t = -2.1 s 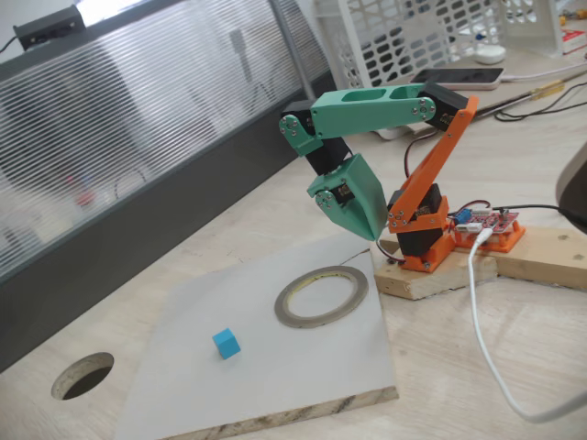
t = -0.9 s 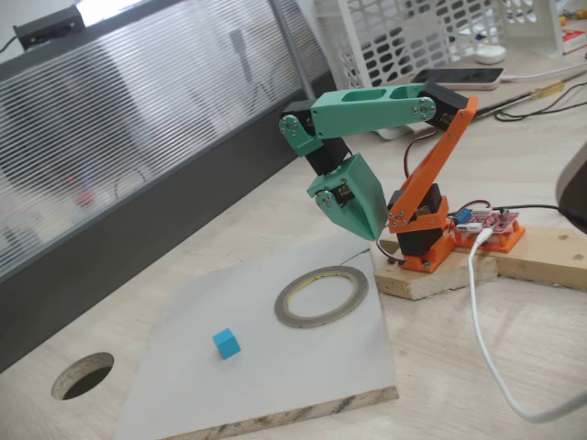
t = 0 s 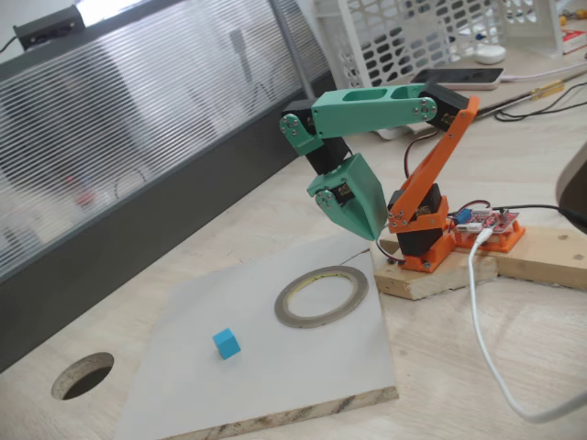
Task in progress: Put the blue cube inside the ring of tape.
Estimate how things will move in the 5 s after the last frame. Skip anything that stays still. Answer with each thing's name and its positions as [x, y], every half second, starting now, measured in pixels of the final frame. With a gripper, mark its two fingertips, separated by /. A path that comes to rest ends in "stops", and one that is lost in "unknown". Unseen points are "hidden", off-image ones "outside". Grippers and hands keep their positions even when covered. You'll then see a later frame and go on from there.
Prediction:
green robot gripper: [373, 240]/[377, 240] [348, 227]/[351, 227] [336, 220]/[340, 220] [326, 212]/[330, 212] [329, 231]/[332, 231] [323, 248]/[326, 247] [315, 264]/[319, 263] [303, 281]/[307, 280] [263, 303]/[267, 302] [234, 323]/[237, 322] [224, 330]/[228, 329]

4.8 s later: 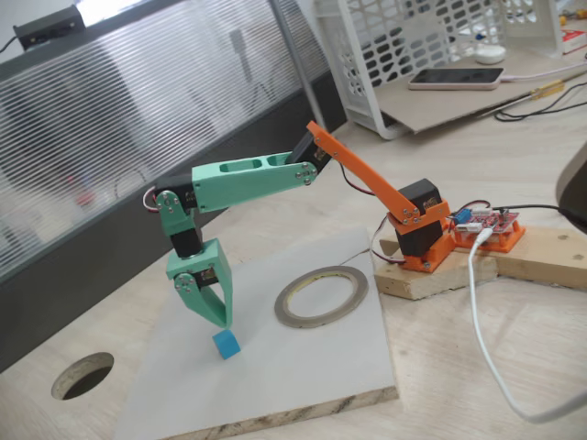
green robot gripper: [226, 328]/[229, 327] [221, 333]/[225, 332] [217, 337]/[222, 336] [215, 340]/[219, 340] [215, 342]/[220, 341] [217, 343]/[221, 341] [209, 346]/[223, 340] [204, 347]/[237, 333] [202, 348]/[237, 333] stops

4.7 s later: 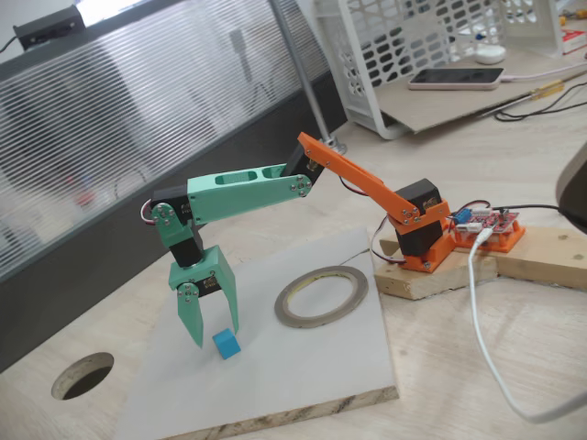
green robot gripper: [202, 348]/[237, 333] [195, 349]/[237, 333] [188, 349]/[237, 333] [183, 350]/[237, 333] [181, 350]/[237, 333] [182, 351]/[238, 334] [183, 352]/[239, 335] [193, 365]/[246, 346] [201, 372]/[250, 353] [207, 371]/[249, 353] [213, 369]/[249, 354]

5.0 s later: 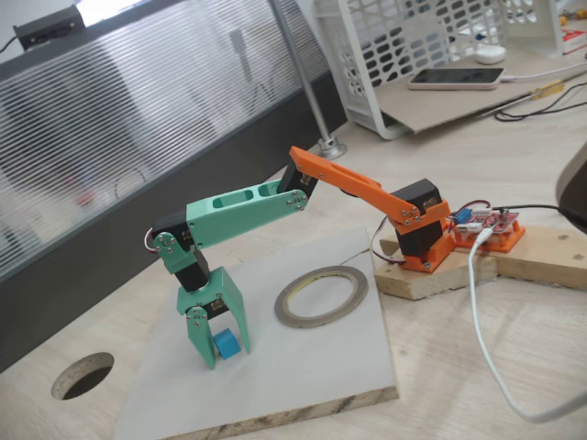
blue cube: [227, 344] [227, 343] [230, 342] [236, 340] [227, 331] [202, 312] [200, 297] [203, 280] [214, 256] [235, 237] [285, 239]
green robot gripper: [213, 369]/[249, 354] [217, 368]/[249, 354] [223, 365]/[249, 354] [231, 363]/[251, 352] [221, 352]/[242, 342] [193, 333]/[215, 326] [188, 316]/[210, 311] [191, 297]/[211, 295] [202, 273]/[220, 271] [223, 253]/[242, 251] [276, 256]/[295, 250]

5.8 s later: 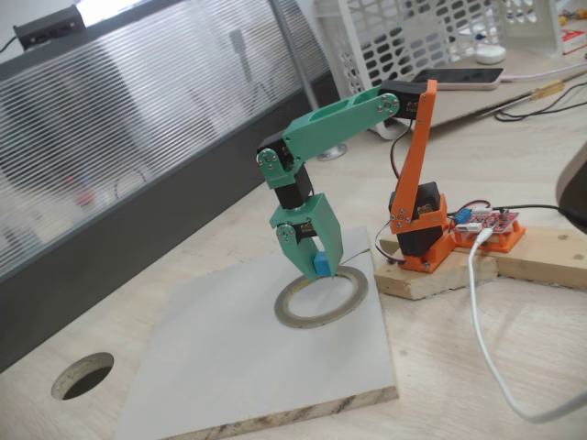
blue cube: [324, 263] [320, 265] [317, 267] [317, 267] [317, 267] [317, 267] [317, 267] [317, 267] [316, 273] [325, 281] [327, 282]
green robot gripper: [314, 280]/[333, 277] [310, 282]/[328, 280] [307, 284]/[326, 281] [307, 284]/[326, 281] [307, 284]/[326, 281] [307, 284]/[326, 281] [307, 284]/[325, 281] [306, 284]/[325, 281] [306, 292]/[326, 287] [301, 295]/[332, 287] [300, 295]/[333, 286]

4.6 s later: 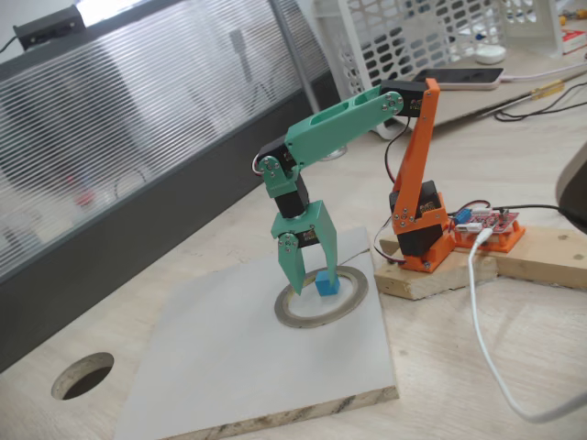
green robot gripper: [300, 295]/[333, 286] [299, 295]/[332, 286] [299, 294]/[332, 285] [299, 294]/[332, 285] [303, 292]/[331, 284] [262, 256]/[271, 256] [268, 253]/[271, 254] [312, 237]/[316, 237] [326, 232]/[328, 232] [360, 246]/[363, 244] [355, 238]/[359, 237]

